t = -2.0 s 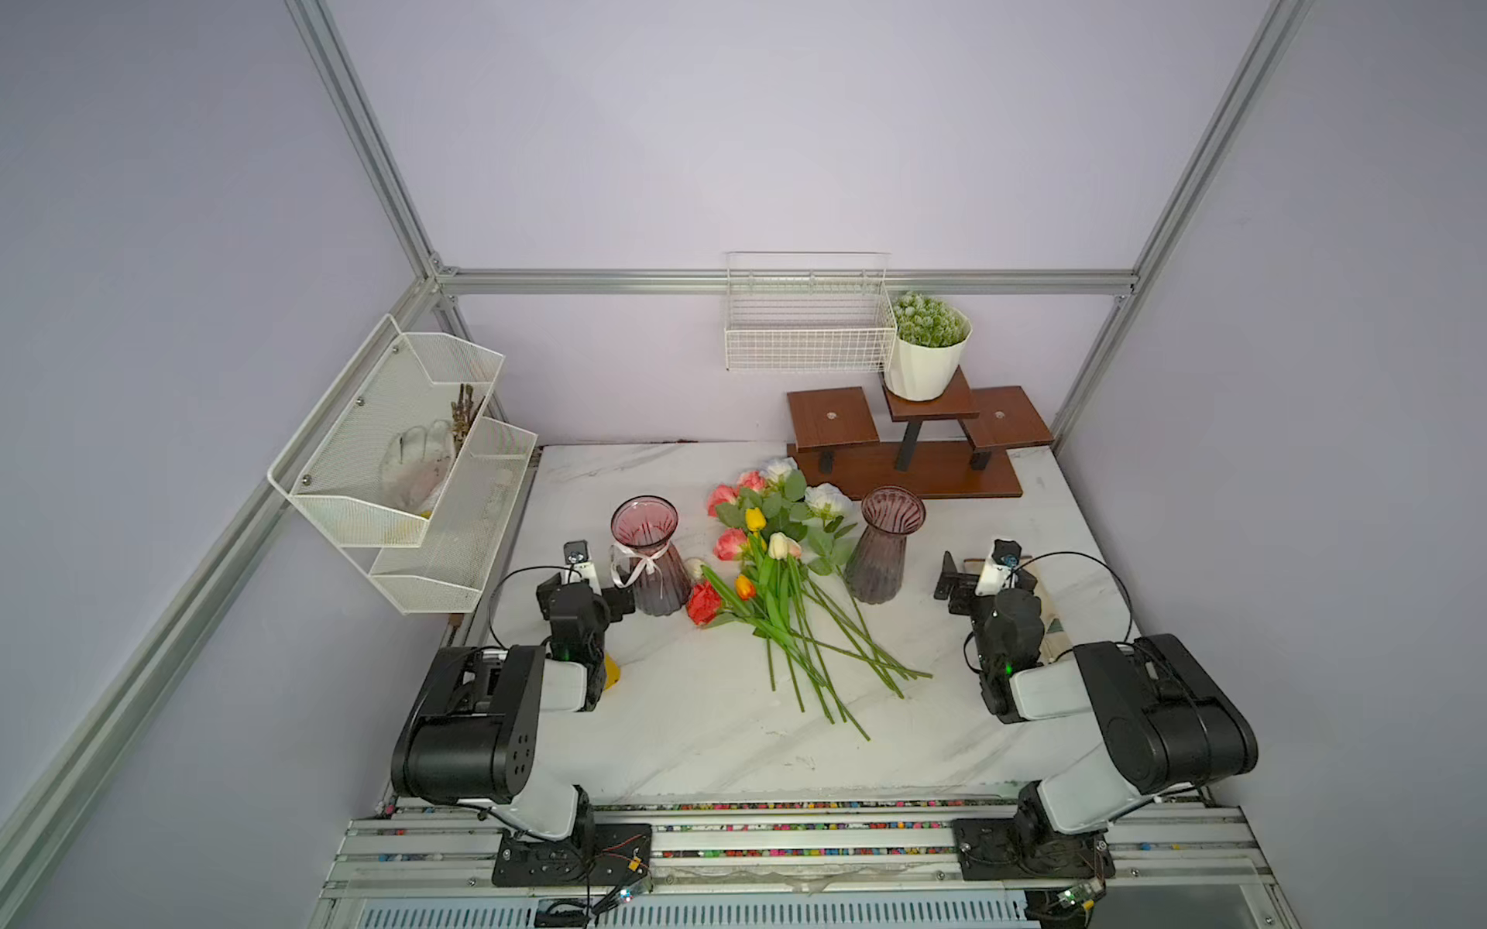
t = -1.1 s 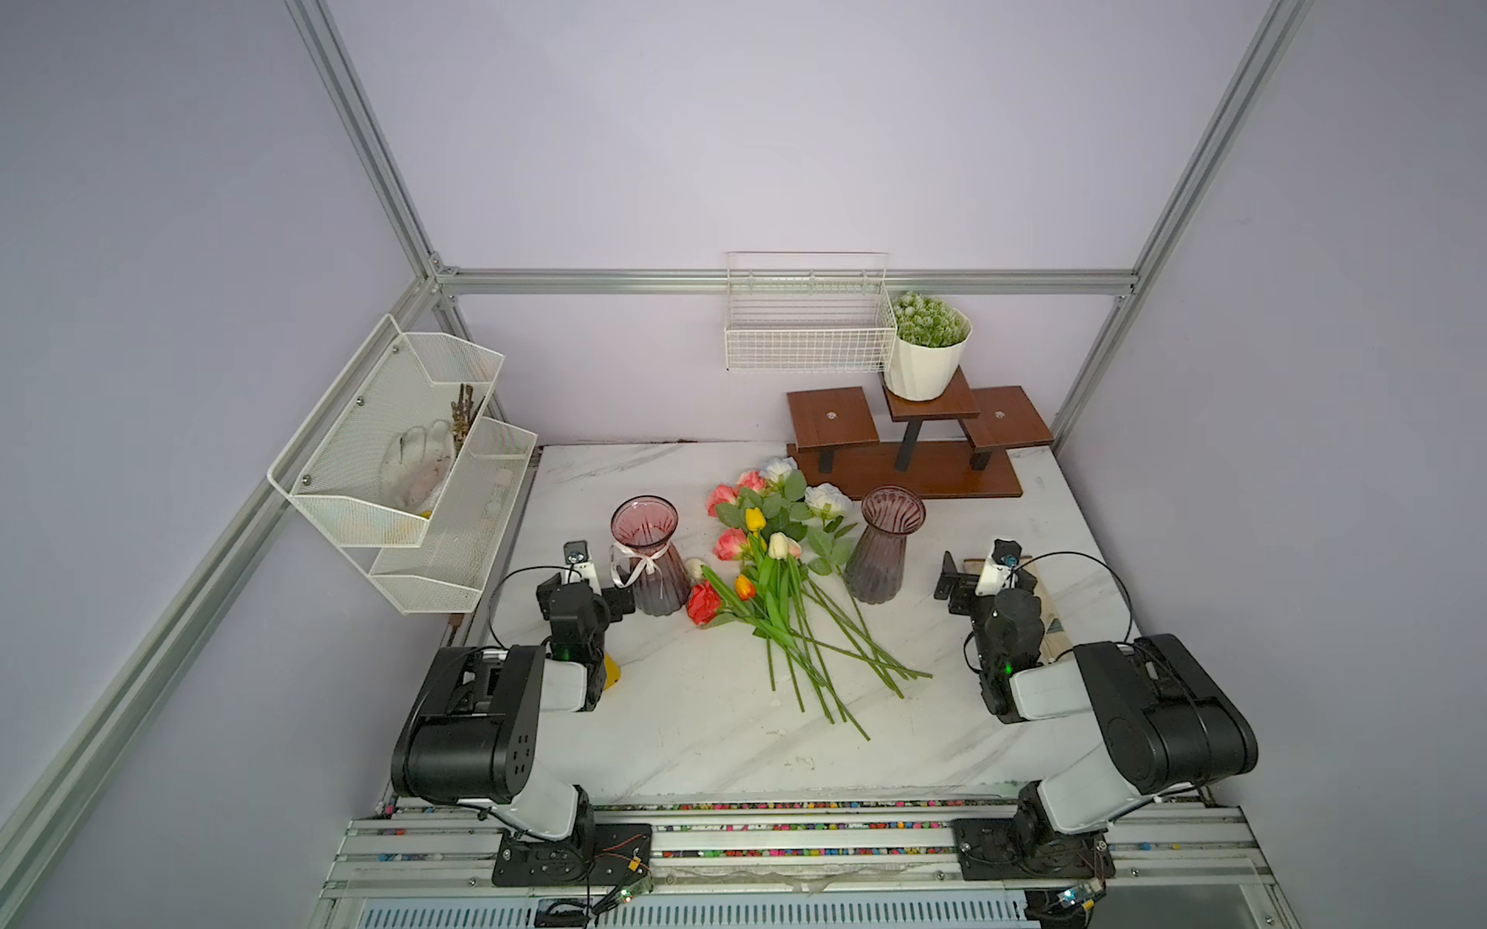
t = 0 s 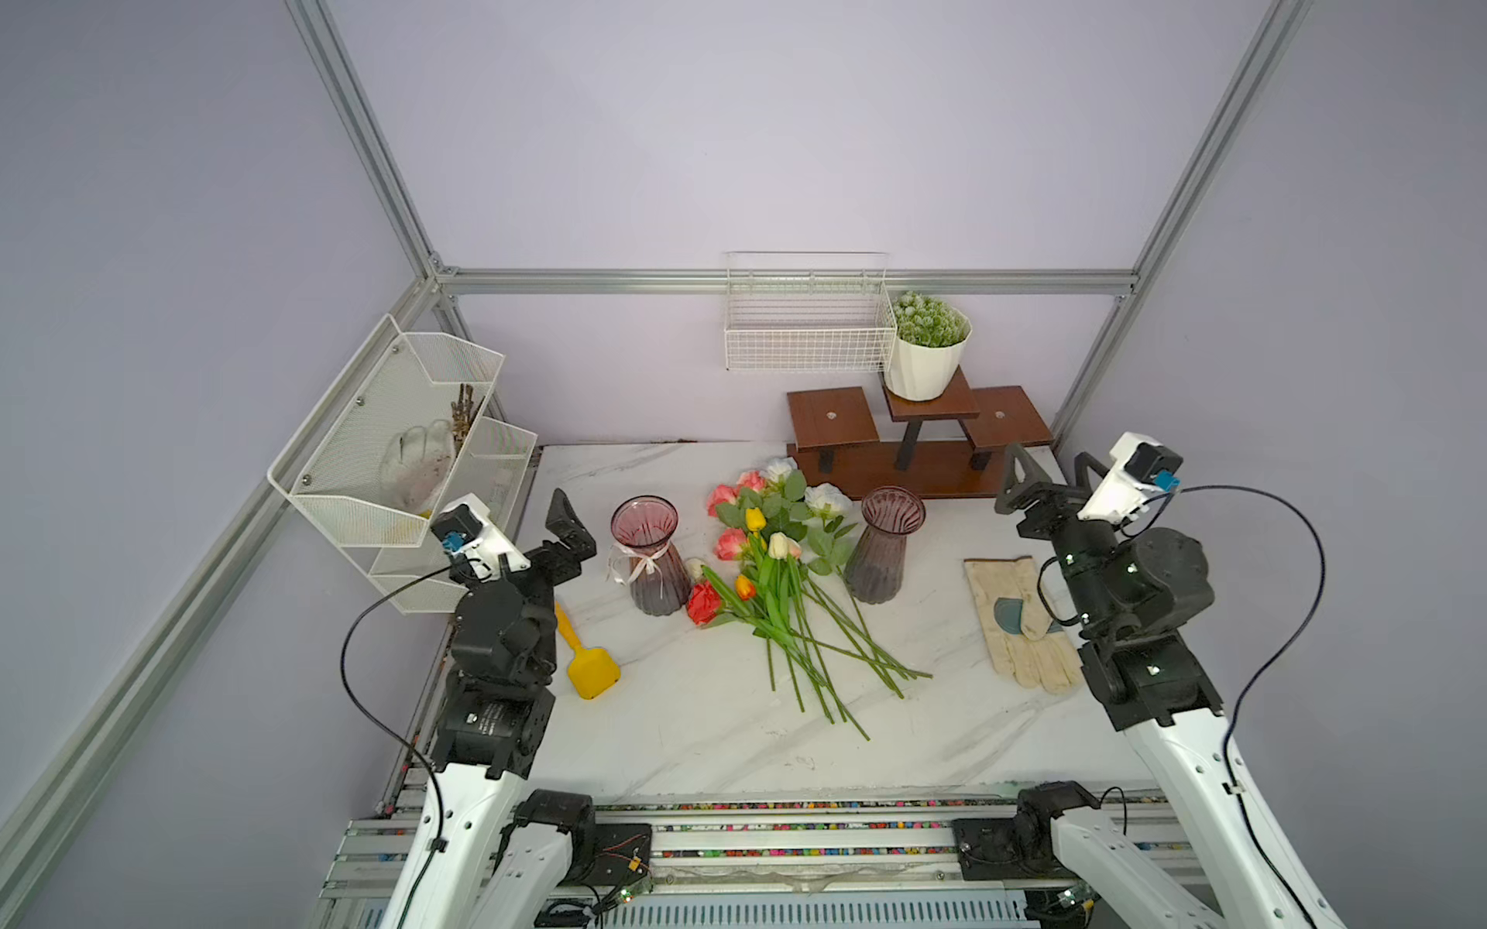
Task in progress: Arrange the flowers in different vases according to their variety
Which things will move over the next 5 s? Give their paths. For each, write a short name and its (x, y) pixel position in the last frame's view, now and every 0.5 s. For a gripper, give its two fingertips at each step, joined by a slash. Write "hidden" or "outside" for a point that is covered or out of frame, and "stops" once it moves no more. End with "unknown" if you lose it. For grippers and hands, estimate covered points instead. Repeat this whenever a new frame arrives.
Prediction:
pink rose: (785, 534) (785, 534) (785, 534) (785, 534) (784, 531) (773, 510) (780, 527) (785, 532) (785, 530) (783, 502) (845, 358)
robot's left gripper: (493, 521)/(562, 491) (580, 531)/(631, 521) (705, 638)/(751, 633) (689, 655)/(739, 648) (681, 658)/(731, 651) (679, 665)/(729, 657) (676, 661)/(726, 653) (683, 648)/(733, 638) stops
robot's right gripper: (1010, 445)/(1075, 455) (926, 513)/(967, 510) (818, 659)/(855, 647) (794, 634)/(814, 628) (803, 628)/(817, 624) (809, 619)/(815, 617) (804, 603)/(822, 597) (806, 613)/(826, 606) (783, 616)/(796, 610) (797, 584)/(801, 583) (837, 464)/(842, 463)

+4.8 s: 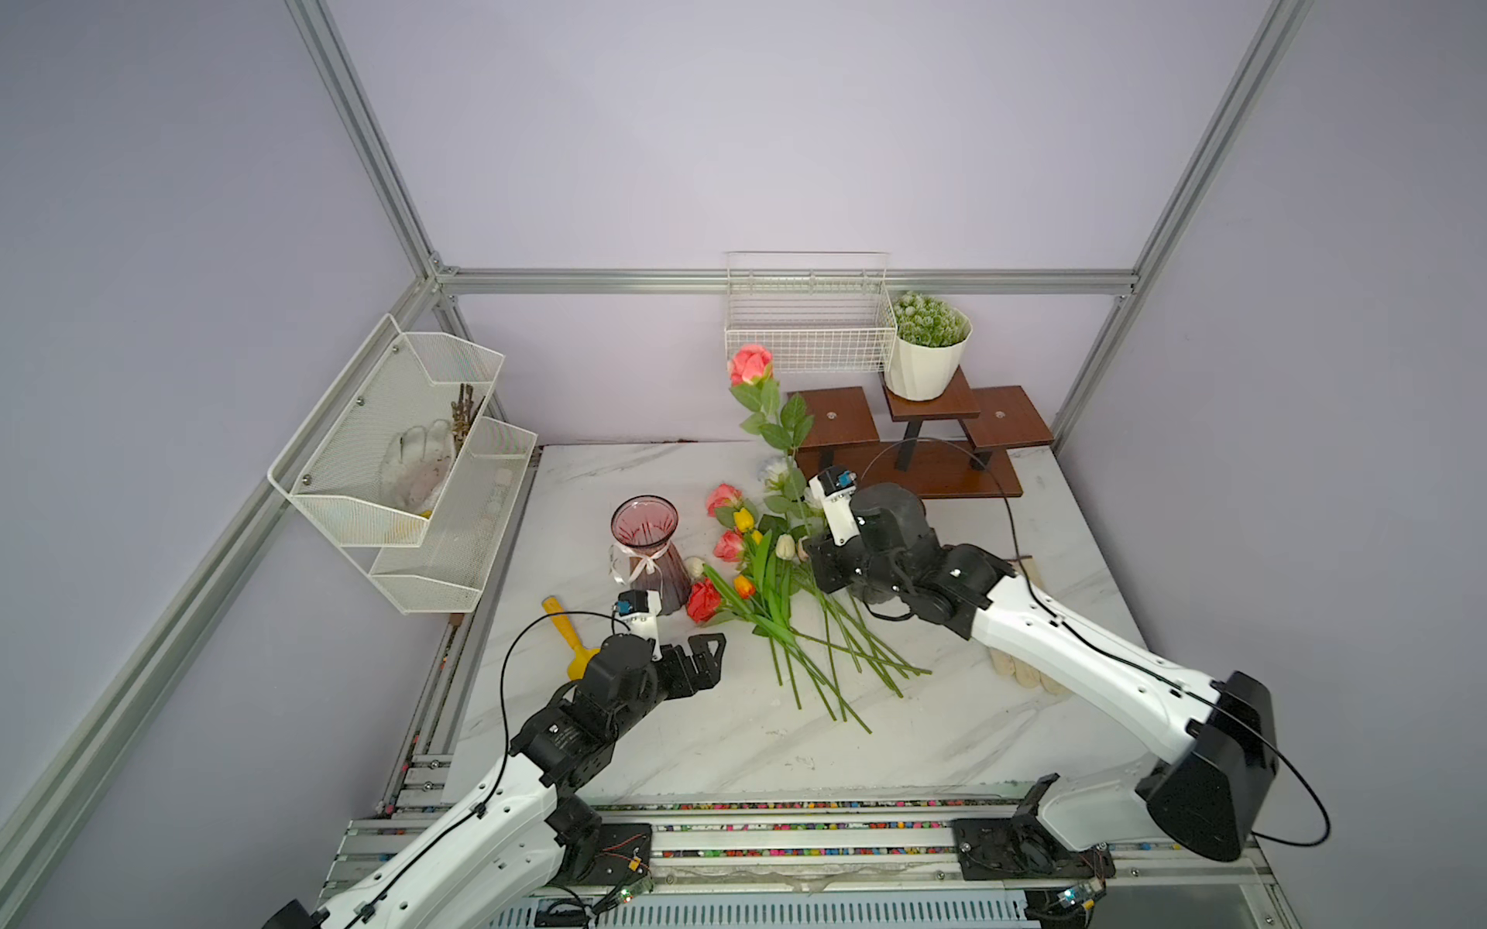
pink rose: (781, 432) (942, 248) (957, 235) (918, 360) (924, 397) stops
pale pink tulip: (827, 604) (827, 604) (827, 604) (827, 604) (827, 604) (827, 604) (824, 604) (814, 570) (744, 408) (671, 387) (644, 452)
robot's left gripper: (673, 648)/(723, 638) (672, 647)/(722, 637) (683, 647)/(733, 637) (688, 649)/(738, 638) (676, 620)/(728, 607) (641, 649)/(694, 632) (640, 658)/(692, 640) (632, 663)/(683, 644) (622, 669)/(671, 649) stops
robot's right gripper: (805, 542)/(809, 540) (930, 344)/(937, 343) (903, 400)/(908, 399) (878, 467)/(896, 464) (877, 460)/(919, 450) (812, 593)/(837, 583) (822, 636)/(839, 632) (820, 611)/(823, 610) (737, 472)/(739, 471) (638, 433)/(641, 432) (629, 512)/(651, 496)

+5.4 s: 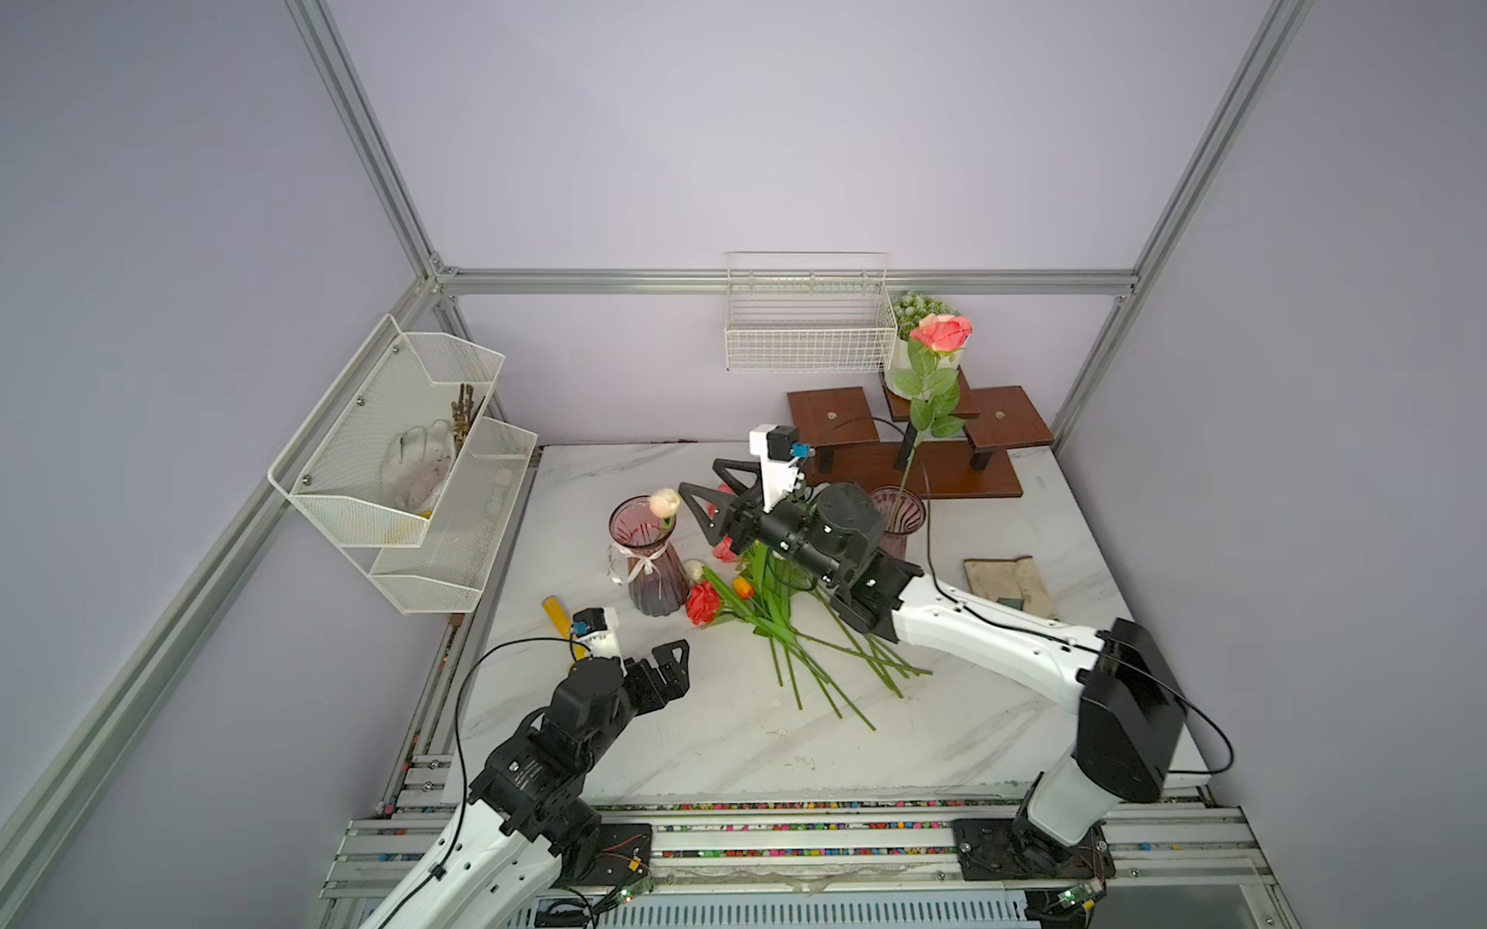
pale pink tulip: (660, 539) (646, 554) stops
orange tulip: (788, 641) (788, 641) (788, 641) (789, 639) (797, 619) (811, 554) (769, 443) (668, 375) (640, 447) (647, 507) (655, 502)
robot's left gripper: (635, 662)/(687, 645) (673, 653)/(717, 641) (674, 661)/(716, 650) (672, 656)/(716, 644) (663, 659)/(707, 648) (666, 655)/(710, 644) (662, 645)/(704, 635) (636, 663)/(682, 649) (635, 666)/(684, 651) (657, 658)/(707, 644) (654, 651)/(700, 639)
robot's right gripper: (678, 490)/(711, 467) (783, 597)/(817, 584) (818, 649)/(835, 643) (828, 687)/(844, 680) (838, 679)/(841, 678) (842, 634)/(844, 633) (773, 540)/(776, 538) (651, 458)/(653, 456) (640, 515)/(659, 501) (724, 524)/(753, 504) (772, 616)/(792, 606)

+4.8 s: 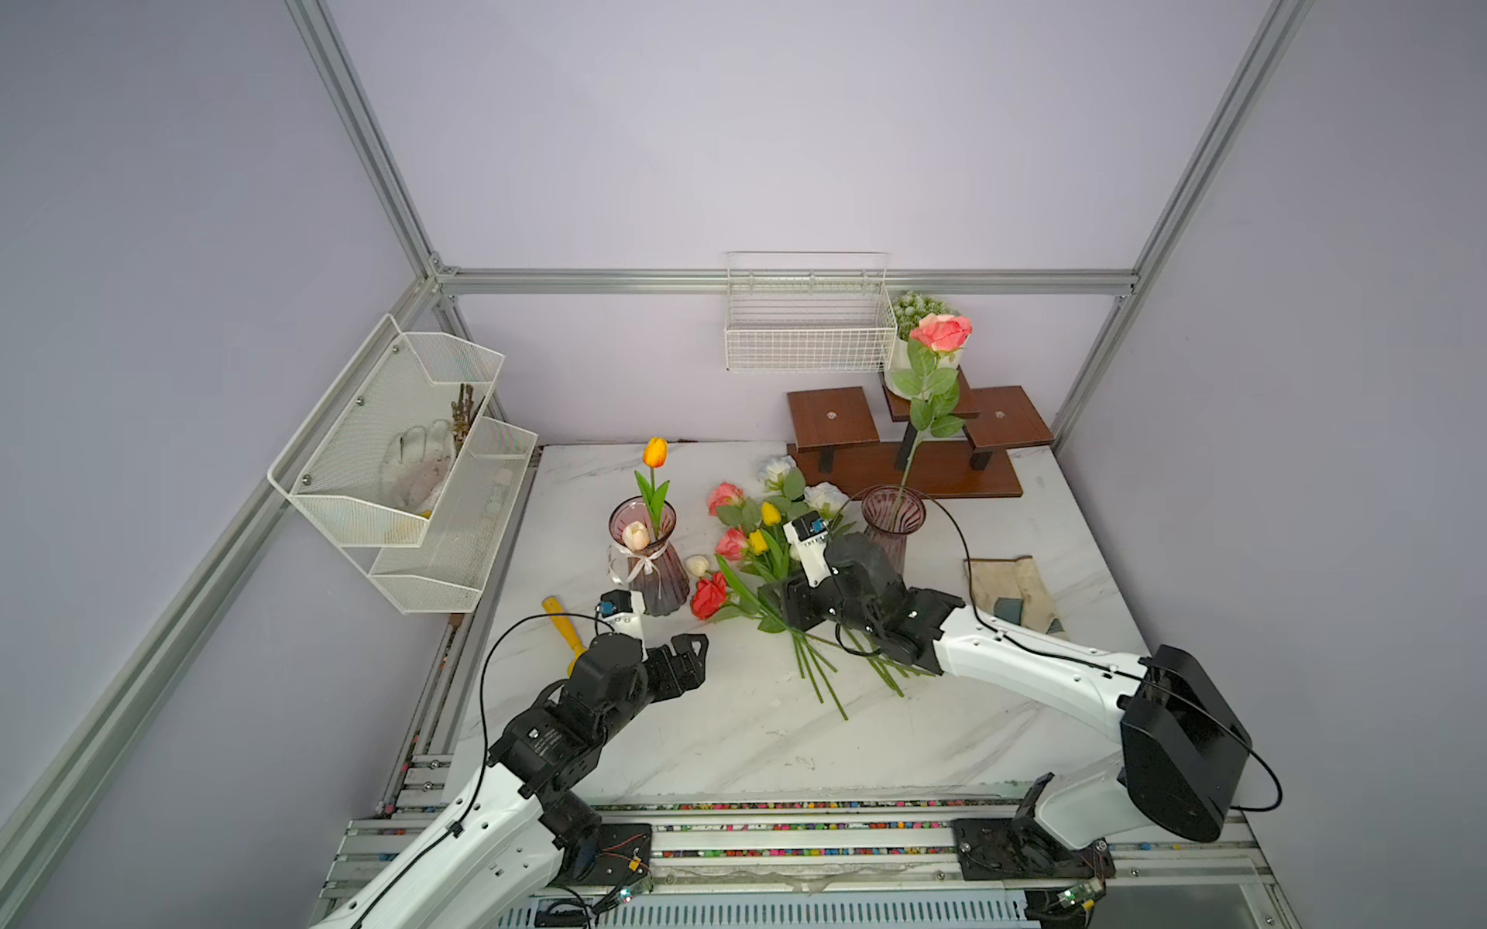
white tulip: (748, 602) (748, 602) (756, 581) (720, 475) (668, 381) (654, 426) (670, 508) stops
yellow tulip: (785, 578) (785, 578) (785, 578) (785, 578) (785, 578) (785, 578) (785, 578) (785, 578) (785, 578) (781, 564) (758, 489)
robot's left gripper: (659, 652)/(706, 639) (642, 659)/(689, 645) (637, 662)/(685, 649) (624, 667)/(671, 653) (621, 668)/(669, 653) (623, 669)/(672, 654) (636, 669)/(687, 654) (636, 668)/(689, 654) (639, 666)/(691, 652) (637, 665)/(689, 651) (622, 667)/(673, 653)
robot's right gripper: (763, 590)/(790, 577) (770, 623)/(786, 615) (775, 616)/(777, 615) (735, 534)/(737, 533) (662, 443)/(663, 442) (646, 478)/(655, 471) (691, 513)/(714, 492) (789, 593)/(808, 587) (792, 627)/(802, 624) (790, 627)/(793, 626) (771, 575)/(774, 574)

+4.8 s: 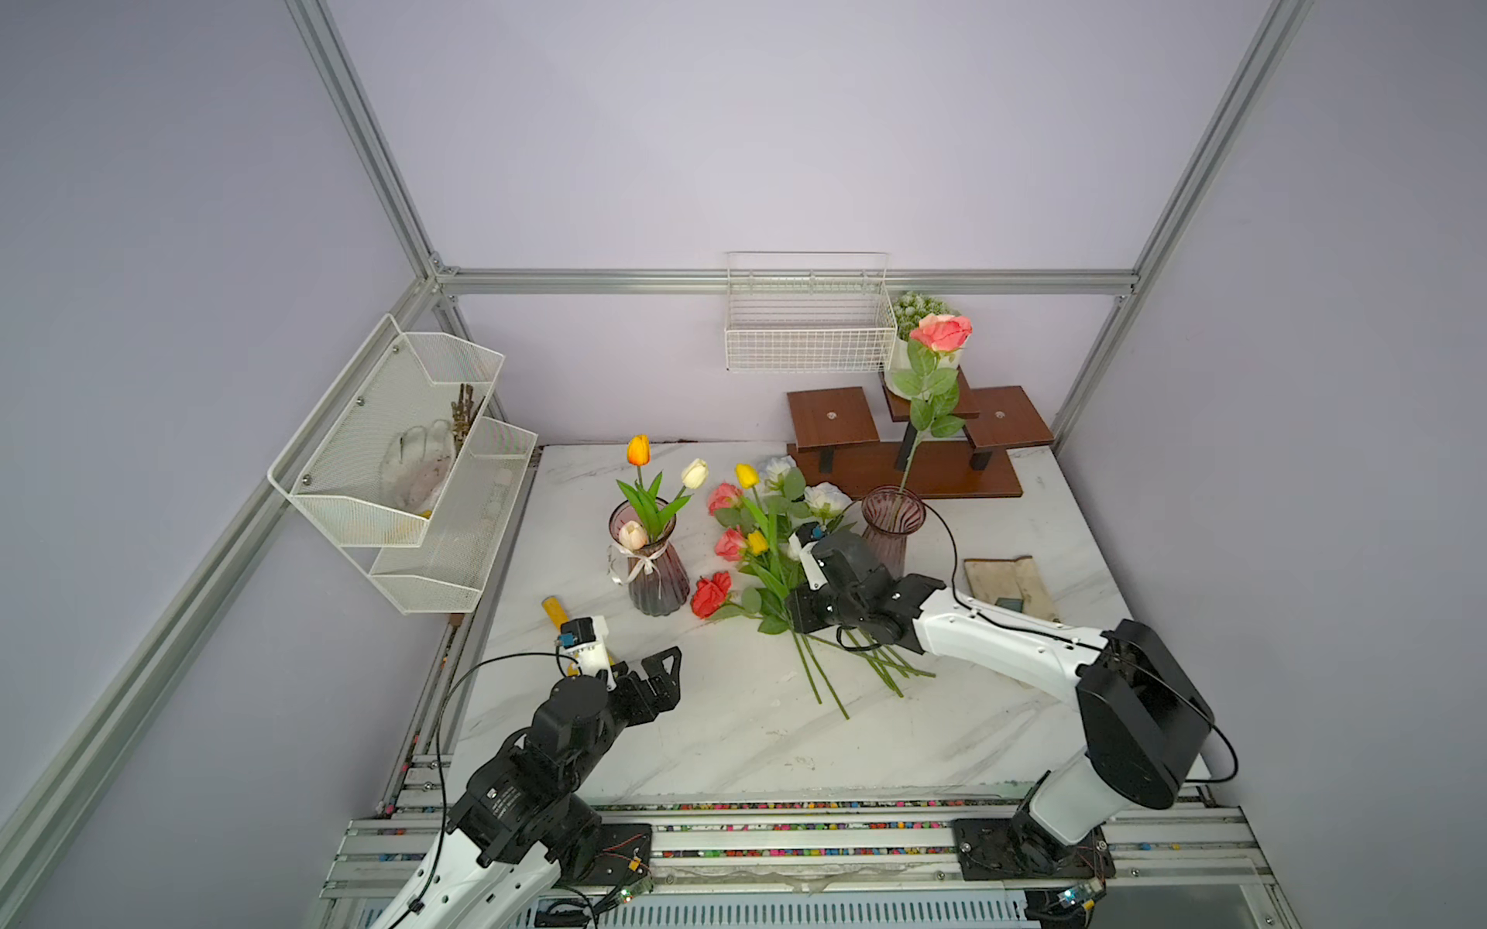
yellow tulip: (774, 536) (727, 393) (658, 371) (649, 447) (643, 500) stops
robot's left gripper: (628, 666)/(679, 652) (618, 672)/(669, 657) (617, 671)/(668, 657) (617, 674)/(668, 660) (632, 675)/(683, 661) (701, 660)/(746, 654) (793, 617)/(830, 613) (827, 595)/(859, 584) (819, 600)/(844, 589) (823, 599)/(839, 590) (824, 595)/(825, 594)
robot's right gripper: (786, 603)/(789, 602) (720, 504)/(722, 503) (640, 462)/(642, 460) (637, 501)/(648, 493) (670, 505)/(702, 477) (803, 586)/(842, 570) (896, 622)/(926, 621) (909, 629)/(937, 630) (898, 643)/(923, 643) stops

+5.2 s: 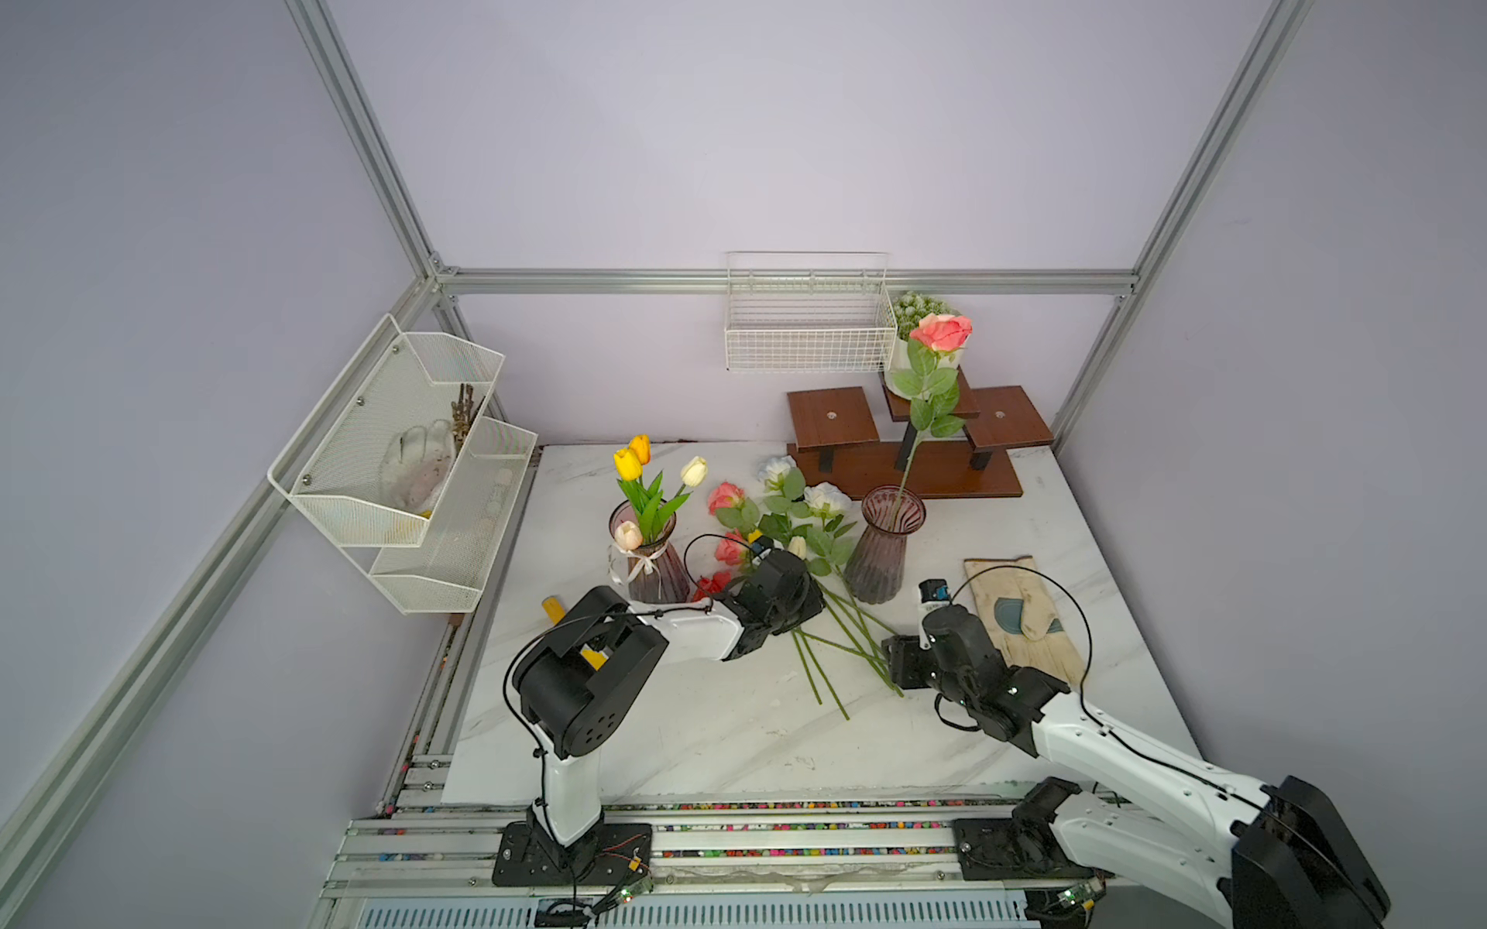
coral pink rose: (785, 581) (785, 581) (797, 572) (814, 535) (810, 486) (812, 440) (830, 408) (852, 342) (874, 313) (905, 398) (940, 447)
yellow tulip: (788, 606) (788, 606) (794, 592) (805, 569) (775, 629) (753, 674) stops
cream tulip: (804, 606) (804, 606) (809, 601) (824, 598) (822, 646) (820, 681) stops
robot's left gripper: (814, 596)/(821, 592) (790, 602)/(814, 591) (775, 604)/(801, 594) (765, 593)/(791, 582) (738, 585)/(780, 574) (755, 554)/(806, 553) (851, 480)/(879, 487) (891, 435)/(893, 436) (907, 354)/(909, 355) (896, 436)/(929, 454) (816, 468)/(874, 498)
robot's right gripper: (884, 644)/(914, 643) (867, 630)/(896, 628) (870, 629)/(895, 625) (864, 633)/(867, 632) (853, 578)/(857, 577) (860, 574)/(864, 573) (868, 552)/(871, 551) (881, 569)/(917, 563) (920, 588)/(978, 593) (899, 606)/(956, 608) (858, 634)/(899, 631)

